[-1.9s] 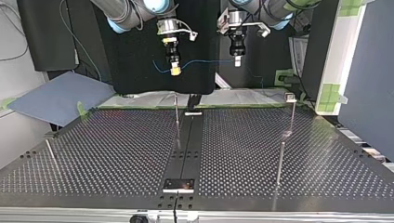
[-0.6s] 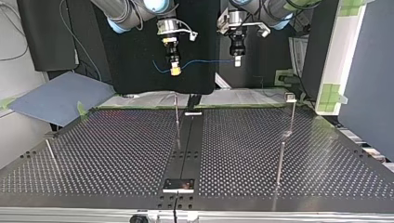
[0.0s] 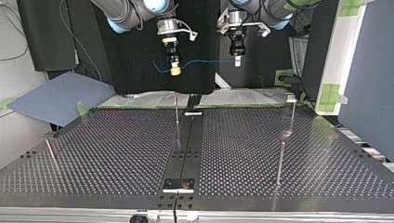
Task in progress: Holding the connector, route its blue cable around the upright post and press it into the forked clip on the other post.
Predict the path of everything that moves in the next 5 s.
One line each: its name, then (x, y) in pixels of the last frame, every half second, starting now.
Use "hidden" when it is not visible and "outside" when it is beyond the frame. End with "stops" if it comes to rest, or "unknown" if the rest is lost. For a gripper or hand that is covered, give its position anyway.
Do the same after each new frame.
robot's right gripper: (176, 71) (176, 71) (176, 71) (176, 71) (176, 71) (176, 71) (176, 71) (176, 71) (176, 71) (179, 70) (186, 69)

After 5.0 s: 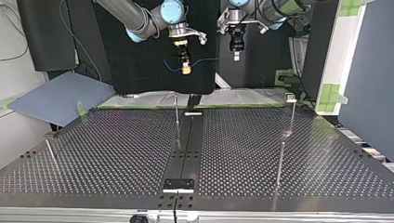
blue cable: (228, 57) (229, 62) (231, 73) (234, 85) (236, 98) (238, 106) (244, 116) (249, 128) (257, 139) (266, 148) (271, 153)
robot's left gripper: (236, 59) (245, 61) (256, 74) (261, 82) (267, 92) (280, 100) (296, 112) (306, 133) (322, 155) (350, 185) (365, 191)
robot's right gripper: (186, 69) (186, 76) (184, 88) (177, 99) (180, 107) (182, 117) (182, 129) (184, 139) (185, 146) (181, 149) (181, 148)

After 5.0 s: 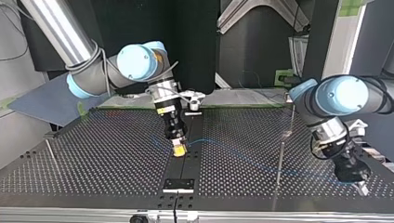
blue cable: (271, 153) (265, 150) (256, 145) (252, 141) (249, 136) (248, 132) (247, 127) (246, 121) (244, 118) (243, 115) (241, 114)
robot's left gripper: (365, 191) (344, 187) (319, 173) (311, 168) (308, 167) stops
robot's right gripper: (181, 148) (180, 147) (182, 142) (184, 135) (187, 126) (189, 118) (194, 102) (192, 89) (188, 81) (182, 76) (176, 68)

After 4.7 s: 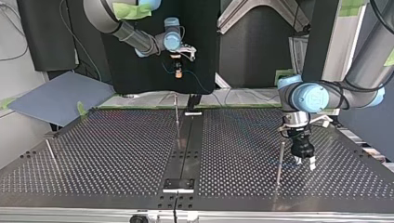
blue cable: (242, 115) (241, 113) (240, 111) (239, 110) (238, 109) (235, 108) stops
robot's left gripper: (307, 165) (307, 165) (305, 164) (303, 163) (302, 162) (302, 162) (301, 162) (301, 161) (294, 156) (289, 147) (303, 136)
robot's right gripper: (180, 73) (174, 64) (170, 68) (164, 72) (159, 71) (145, 69) (134, 80) (140, 81) (144, 81) stops

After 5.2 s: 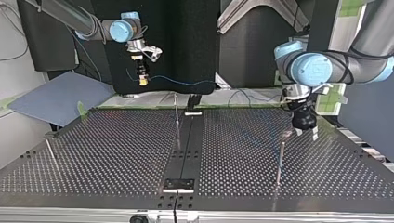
robot's left gripper: (308, 135) (325, 152) (353, 176) (341, 175) (323, 159) (313, 144) (312, 137) (310, 136) (305, 135) (310, 134) (309, 133)

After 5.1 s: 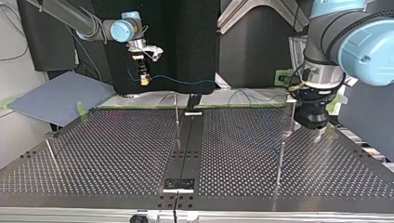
robot's left gripper: (309, 133) (309, 133) (305, 130) (309, 135) (304, 129) (289, 116) (276, 114) (284, 120) (291, 124) (282, 120) (276, 125)

